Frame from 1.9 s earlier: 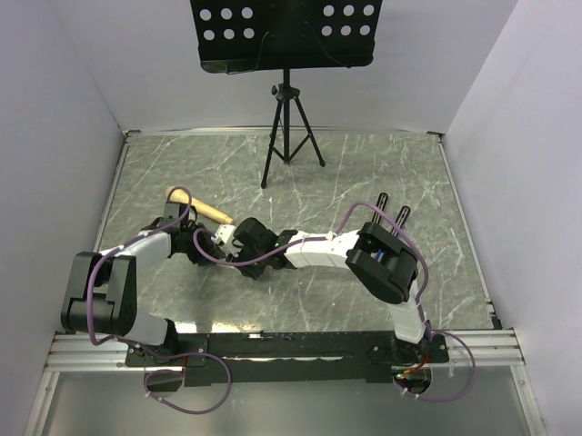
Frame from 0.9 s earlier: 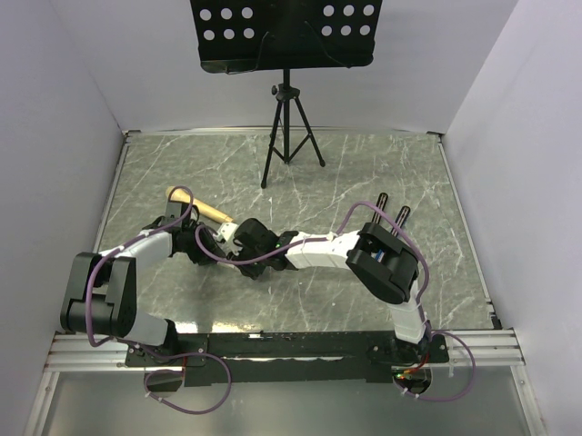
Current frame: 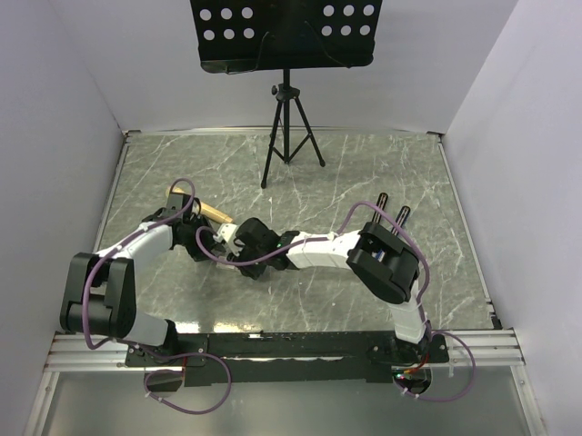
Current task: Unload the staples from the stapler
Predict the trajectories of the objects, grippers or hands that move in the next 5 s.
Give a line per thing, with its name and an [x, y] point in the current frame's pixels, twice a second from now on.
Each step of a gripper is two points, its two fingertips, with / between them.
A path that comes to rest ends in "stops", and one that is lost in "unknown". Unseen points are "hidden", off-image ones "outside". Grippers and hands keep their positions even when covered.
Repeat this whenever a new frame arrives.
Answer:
small white staple box: [227, 263] [226, 265] [226, 265] [226, 265] [227, 265] [228, 265] [229, 265] [230, 265] [233, 266] [238, 270] [237, 269]
robot's left gripper: [215, 256]/[224, 250] [219, 262]/[226, 258] [220, 262]/[227, 258] [221, 262]/[228, 258] [223, 262]/[230, 258] [225, 262]/[232, 259] [222, 262]/[229, 258] [226, 264]/[233, 260] [222, 260]/[232, 255] [220, 253]/[221, 252] [224, 263]/[224, 263]
robot's right gripper: [243, 274]/[247, 266] [242, 275]/[246, 267] [242, 276]/[245, 269] [242, 276]/[245, 269] [243, 277]/[246, 269] [243, 279]/[246, 272] [244, 278]/[248, 271] [245, 277]/[249, 270] [248, 281]/[257, 265] [256, 280]/[268, 266] [256, 281]/[269, 268]

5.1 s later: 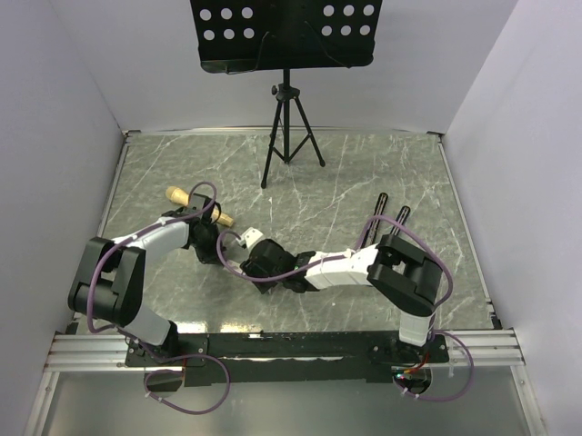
small white staple box: [237, 269] [239, 269] [248, 267] [250, 267] [250, 267] hidden hidden hidden hidden [250, 267] [250, 267]
robot's left gripper: [225, 263]/[225, 263] [231, 262]/[231, 262] [236, 263]/[236, 263] [233, 271]/[235, 269] [185, 222]/[197, 213] [185, 233]/[200, 223] [187, 233]/[201, 224] [187, 233]/[201, 224] [191, 231]/[207, 222] [200, 214]/[222, 213] [210, 216]/[229, 221]
robot's right gripper: [256, 280]/[269, 267] [251, 276]/[264, 264] [261, 267]/[276, 256] [275, 260]/[292, 252] [241, 269]/[268, 258] [240, 276]/[267, 264] [242, 275]/[264, 265] [244, 273]/[260, 266] [241, 275]/[267, 263] [281, 240]/[314, 233] [309, 242]/[341, 238]

